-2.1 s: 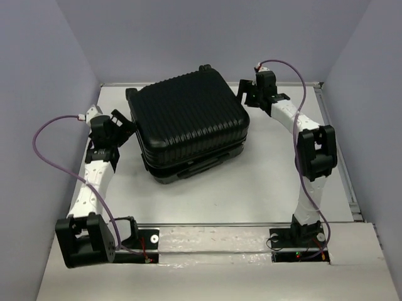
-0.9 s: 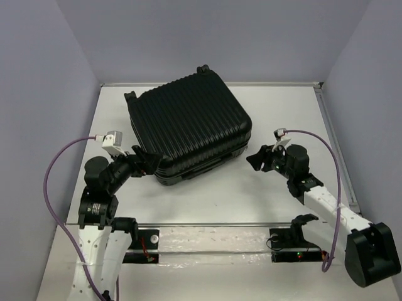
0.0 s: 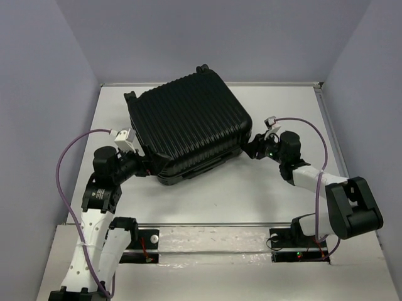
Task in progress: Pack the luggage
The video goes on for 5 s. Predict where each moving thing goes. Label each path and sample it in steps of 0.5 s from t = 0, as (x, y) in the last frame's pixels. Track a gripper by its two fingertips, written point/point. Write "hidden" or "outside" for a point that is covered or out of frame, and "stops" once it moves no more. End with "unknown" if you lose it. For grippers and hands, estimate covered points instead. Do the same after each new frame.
black ribbed hard-shell suitcase: (190, 124) (192, 122) (192, 122) (191, 121) (191, 121) (190, 122) (186, 124) (184, 126) (188, 121) (200, 123) (216, 125)
robot's left gripper: (152, 160)/(169, 160) (159, 160)/(175, 161) (161, 159)/(176, 161) (157, 166)/(173, 168) (161, 169)/(177, 171) (171, 171)/(187, 174) (178, 161)/(194, 164) (155, 147)/(175, 147) (135, 138)/(156, 133) (152, 136)/(172, 133) (163, 136)/(181, 132)
robot's right gripper: (241, 146)/(246, 144) (245, 142)/(245, 142) (248, 141)/(248, 141) (245, 139)/(249, 138) (246, 139)/(246, 139) (246, 140)/(246, 140) (221, 172)/(221, 172) (224, 171)/(224, 171) (235, 159)/(235, 159) (224, 166)/(224, 166) (179, 176)/(179, 176)

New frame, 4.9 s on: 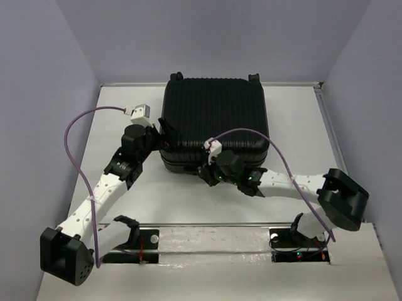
black ribbed hard-shell suitcase: (215, 125) (219, 128) (219, 128) (218, 127) (215, 126) (205, 122) stops
robot's left gripper: (163, 135)/(181, 132) (164, 139)/(182, 135) (148, 101)/(167, 93) (157, 121)/(175, 114) (169, 141)/(187, 137) (183, 145)/(201, 146) (178, 143)/(196, 146) (196, 165)/(210, 171) (201, 167)/(215, 173) stops
robot's right gripper: (197, 176)/(197, 176) (177, 183)/(180, 179) (218, 158)/(237, 150) (260, 98)/(277, 103) (239, 87)/(250, 91) (215, 67)/(222, 72) (237, 64)/(246, 62) (228, 177)/(229, 176) (220, 174)/(224, 171) (219, 172)/(221, 171) (217, 174)/(217, 174)

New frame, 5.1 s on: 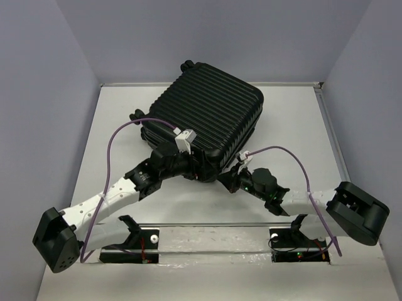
black ribbed hard-shell suitcase: (204, 122) (205, 122) (206, 123) (207, 123) (207, 124) (207, 124) (207, 124) (204, 126) (216, 123) (222, 124) (223, 124)
robot's left gripper: (203, 167)/(218, 171) (207, 167)/(223, 167) (199, 156)/(216, 153) (135, 114)/(145, 101) (137, 116)/(147, 102) (139, 110)/(146, 96) (138, 110)/(143, 102) (135, 128)/(141, 121) (157, 144)/(164, 139) (167, 151)/(173, 148) (169, 154)/(176, 150)
robot's right gripper: (216, 176)/(216, 176) (205, 184)/(205, 184) (199, 180)/(199, 180) (198, 189)/(198, 189) (198, 189)/(198, 189) (198, 189)/(198, 189) (200, 190)/(200, 190) (212, 183)/(212, 183) (188, 182)/(188, 182) (194, 180)/(194, 180) (208, 181)/(216, 177)

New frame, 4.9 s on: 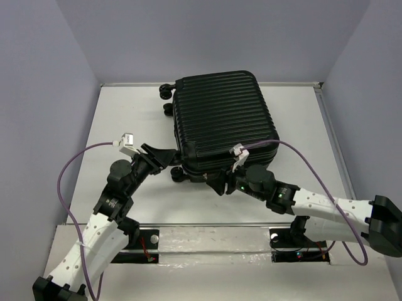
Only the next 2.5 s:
robot's left gripper: (169, 154)/(175, 150) (176, 157)/(183, 154) (180, 157)/(186, 154) (182, 154)/(189, 150) (170, 156)/(178, 152) (134, 148)/(151, 142)
robot's right gripper: (206, 180)/(214, 175) (207, 180)/(215, 176) (208, 177)/(208, 177) (188, 175)/(188, 175) (158, 199)/(172, 187) (217, 168)/(218, 168)

